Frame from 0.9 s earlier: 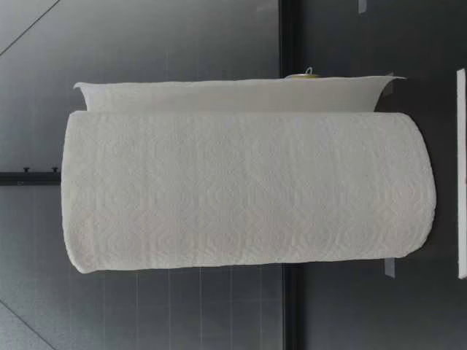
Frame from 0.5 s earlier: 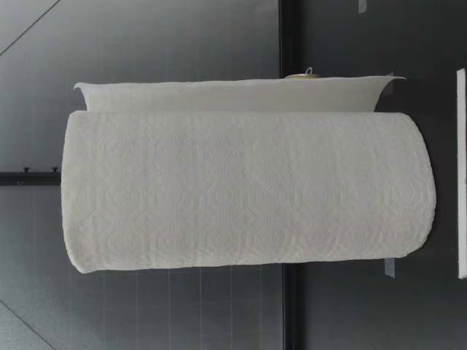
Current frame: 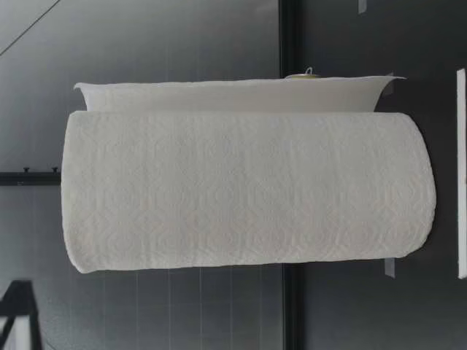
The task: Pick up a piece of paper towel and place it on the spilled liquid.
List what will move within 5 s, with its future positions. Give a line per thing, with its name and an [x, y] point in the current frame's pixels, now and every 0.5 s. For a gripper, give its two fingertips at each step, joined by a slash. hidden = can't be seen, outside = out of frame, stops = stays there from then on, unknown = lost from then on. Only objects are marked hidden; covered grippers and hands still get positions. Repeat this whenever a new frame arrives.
white paper towel sheet: [233, 104] [233, 104] [233, 104] [233, 104] [233, 103] [232, 101] [230, 98] [231, 85] [246, 62] [278, 33] [288, 4]
left gripper: [16, 281]/[28, 281] [39, 265]/[50, 266] [61, 248]/[72, 250] [66, 244]/[76, 246] [66, 244]/[76, 245] [66, 243]/[76, 244] [67, 241]/[77, 242] [68, 239]/[78, 240] stops
right gripper: outside outside [104, 6]/[115, 6] [133, 57]/[144, 56] [153, 101]/[164, 100] [148, 106]/[158, 104] [151, 96]/[161, 94] [167, 71]/[177, 70] [180, 40]/[189, 39] outside outside

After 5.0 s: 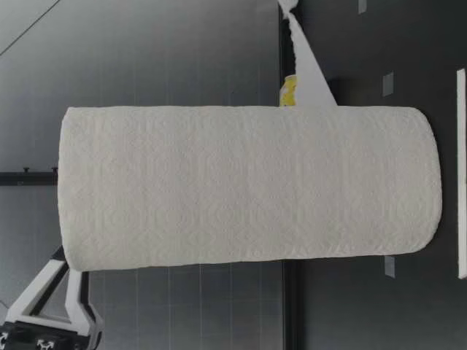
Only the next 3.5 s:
white paper towel sheet: [288, 4] [210, 12] [226, 20] [302, 30] [313, 30] [311, 37] [309, 38] [331, 34]
right gripper: outside outside outside outside outside [177, 46]/[276, 34] [177, 51]/[275, 41] [160, 45]/[257, 40]

